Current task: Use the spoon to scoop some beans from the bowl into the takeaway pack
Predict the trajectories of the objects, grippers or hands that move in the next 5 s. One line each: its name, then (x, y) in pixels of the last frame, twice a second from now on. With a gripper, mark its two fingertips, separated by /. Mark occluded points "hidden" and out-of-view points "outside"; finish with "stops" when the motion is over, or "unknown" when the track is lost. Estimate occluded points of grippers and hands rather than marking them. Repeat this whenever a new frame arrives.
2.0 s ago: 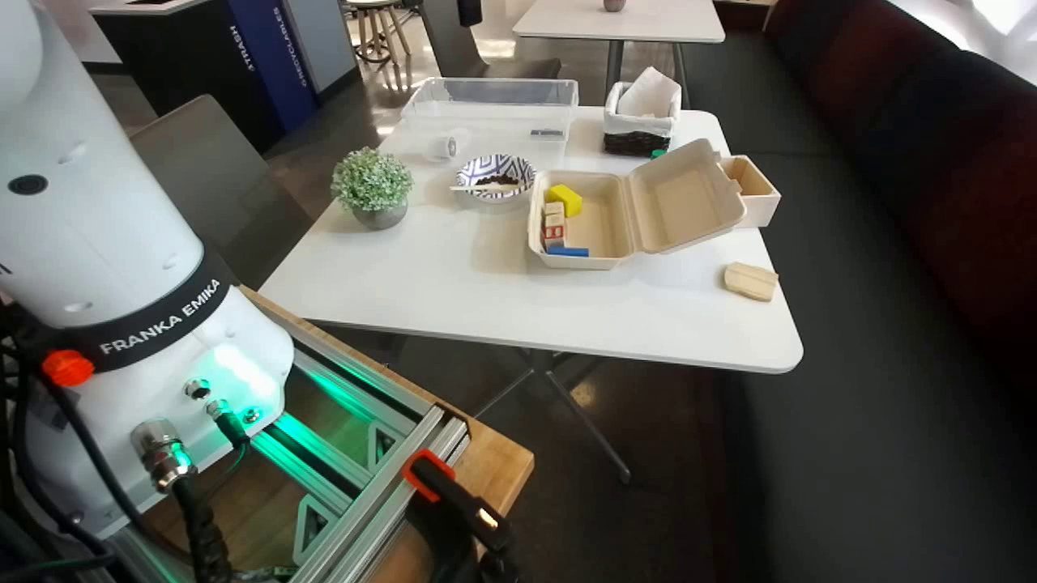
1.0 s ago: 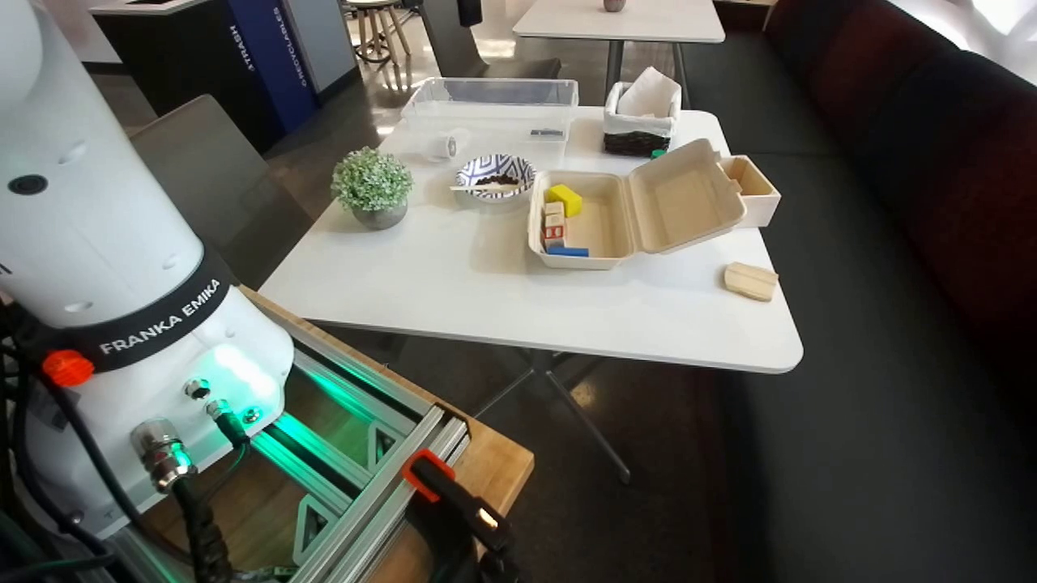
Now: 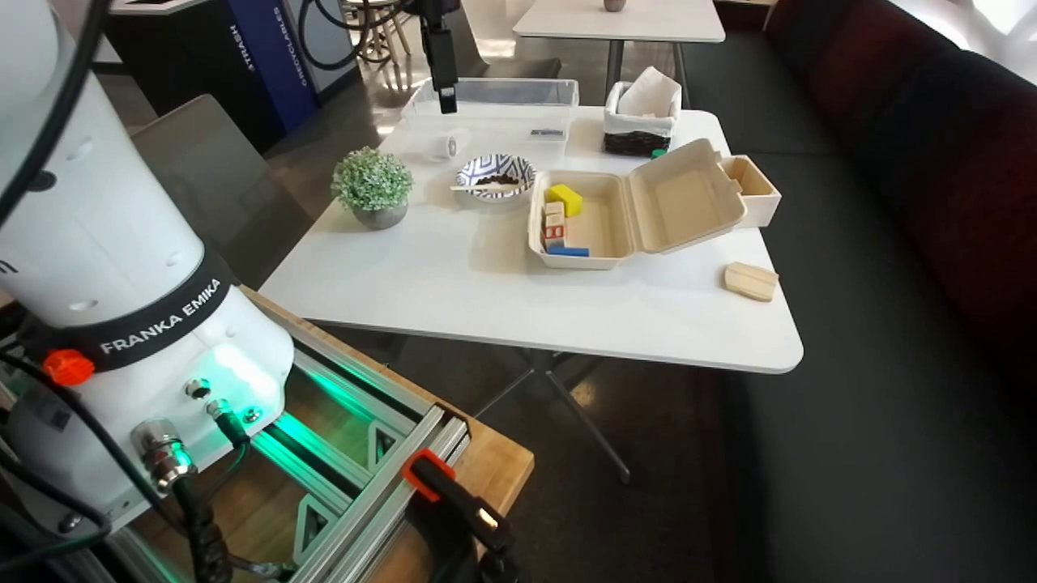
gripper: (449, 111)/(440, 91) (459, 115)/(449, 94) (464, 125)/(455, 105) (466, 158)/(457, 136) (486, 171)/(477, 147) (503, 177)/(494, 158) (501, 188)/(494, 173) (495, 191)/(487, 178) (496, 191)/(489, 180) (496, 193)/(486, 181) (488, 194)/(480, 184)

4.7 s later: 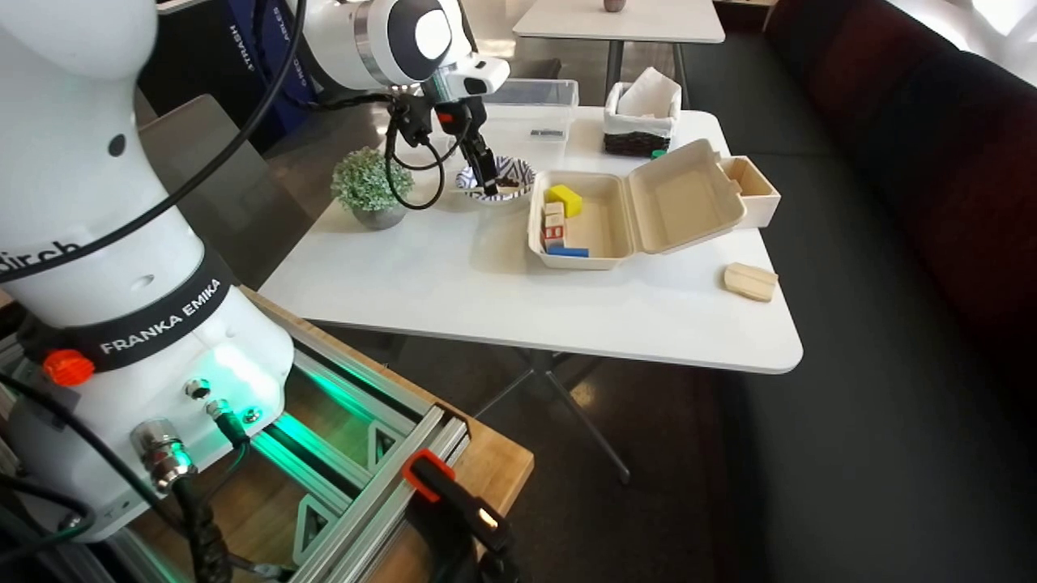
gripper: (491, 193)/(482, 182) (489, 192)/(482, 185) (486, 188)/(484, 185) (484, 188)/(481, 186) (470, 188)/(467, 187) (468, 183)/(466, 181) (479, 177)/(476, 176) (480, 177)/(476, 177) stops

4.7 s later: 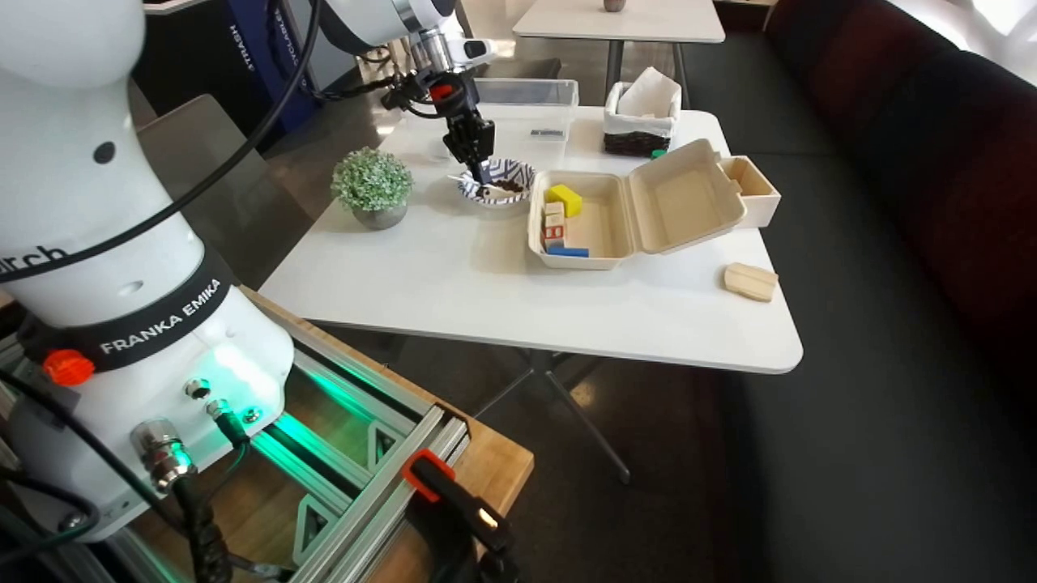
white plastic spoon: (483, 186) (481, 184) (479, 182) (479, 180) (481, 178) (489, 177) (497, 175) (501, 173) (500, 174) (495, 177) (492, 177)
spoonful of dark beans: (506, 186) (505, 184) (504, 182) (505, 180) (507, 178) (512, 173) (517, 168) (518, 168) (517, 169) stops

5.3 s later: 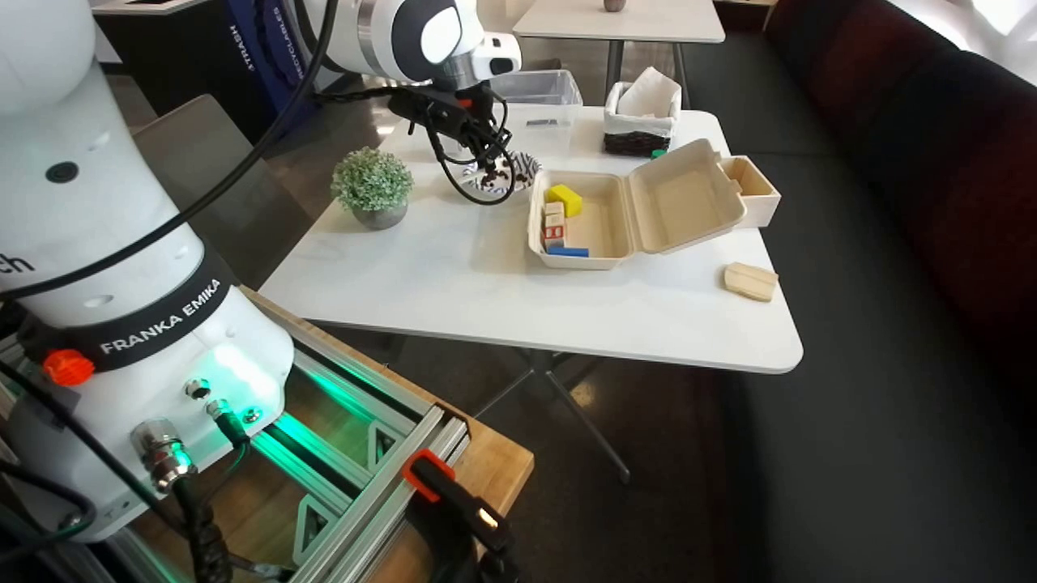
white plastic spoon: (489, 177) (513, 164) (536, 151) (549, 164) (561, 178) (574, 192) (596, 209) (577, 206) (582, 192) (568, 182) (545, 185)
spoonful of dark beans: (509, 172) (535, 159) (561, 146) (572, 161) (584, 176) (596, 191) (622, 207) (607, 206) (611, 193) hidden (584, 233)
gripper: (489, 169)/(484, 167) (496, 157)/(491, 155) (535, 152)/(530, 149) (536, 176)/(532, 173) (538, 176)/(534, 173) (566, 190)/(562, 187) (589, 205)/(586, 203) (572, 204)/(568, 203) (577, 187)/(574, 189) (571, 174)/(569, 179) (543, 179)/(542, 185)

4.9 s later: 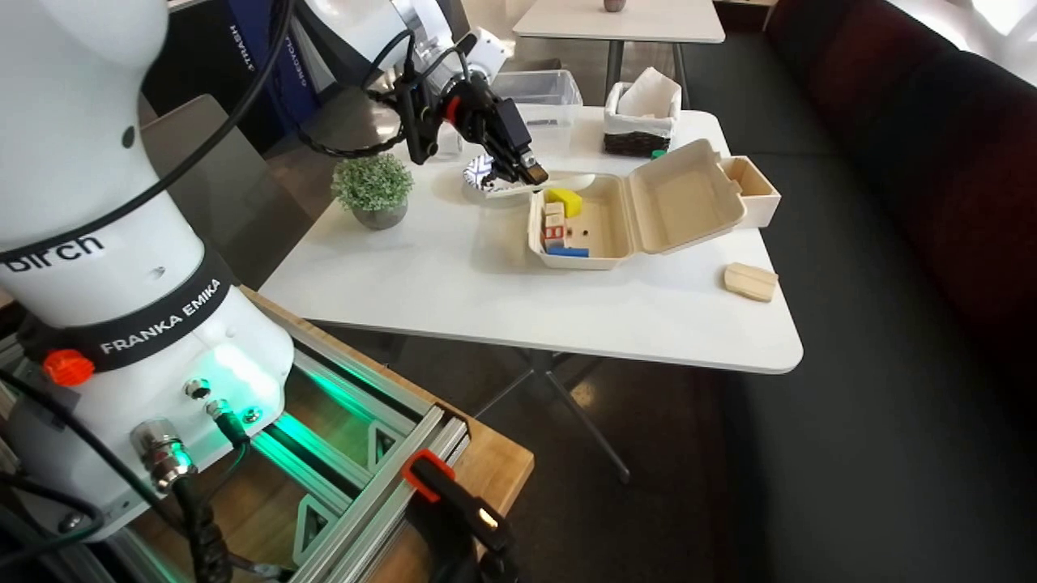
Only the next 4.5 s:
white plastic spoon: (544, 185) (550, 186) (558, 179) (542, 174) (512, 162) (498, 160) (481, 163) (488, 168) (493, 180) (493, 180)
gripper: (543, 179)/(542, 185) (551, 180)/(549, 185) (562, 173)/(558, 176) (541, 174)/(537, 174) (512, 159)/(506, 158) (498, 155)/(493, 154) (480, 158)/(474, 158) (487, 164)/(482, 164) (496, 156)/(473, 156) (496, 130)/(461, 122)

